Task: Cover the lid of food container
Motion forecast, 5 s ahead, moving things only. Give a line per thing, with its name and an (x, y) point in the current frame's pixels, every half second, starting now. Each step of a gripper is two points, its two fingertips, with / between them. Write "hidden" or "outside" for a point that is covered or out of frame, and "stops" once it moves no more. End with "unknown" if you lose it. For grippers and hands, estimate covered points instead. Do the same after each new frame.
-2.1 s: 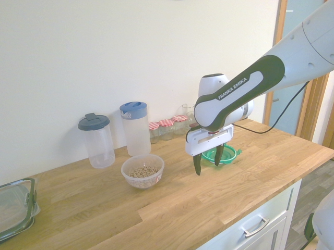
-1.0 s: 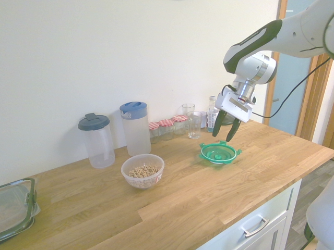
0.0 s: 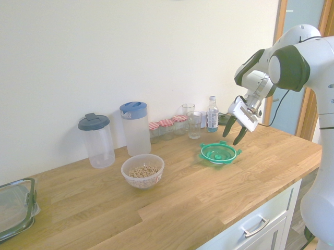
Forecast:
green plastic lid: (219, 154) (219, 154) (219, 154) (218, 154) (217, 154) (216, 153) (218, 141) (221, 120) (213, 116) (199, 116) (180, 123)
robot gripper: (224, 137)/(234, 145) (222, 142)/(232, 149) (219, 145)/(231, 151) (221, 147)/(229, 151) (223, 151)/(227, 153) (224, 154)/(226, 154) (225, 140)/(227, 140) (228, 117)/(230, 116) (219, 109)/(221, 107) (202, 109)/(205, 104) (178, 116)/(183, 111)

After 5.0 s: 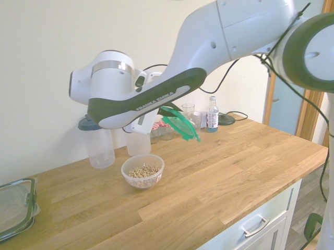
green plastic lid: (180, 123) (158, 137) (152, 145) (151, 150) (149, 150) (146, 149) (144, 151) (143, 154) (142, 158) (141, 164) (140, 166)
robot gripper: (178, 116)/(183, 111) (154, 131)/(160, 125) (147, 139)/(153, 134) (146, 144)/(152, 139) (145, 144)/(150, 140) (142, 143)/(147, 138) (140, 146)/(146, 141) (139, 150)/(145, 140) (134, 161)/(141, 144) (128, 175)/(136, 151) (122, 185)/(132, 157)

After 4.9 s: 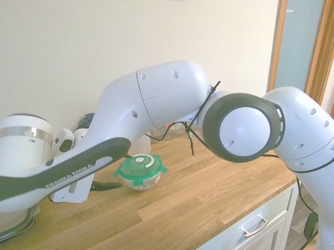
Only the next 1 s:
robot gripper: (123, 185)/(132, 157) (115, 180)/(134, 155) (124, 149)/(147, 135)

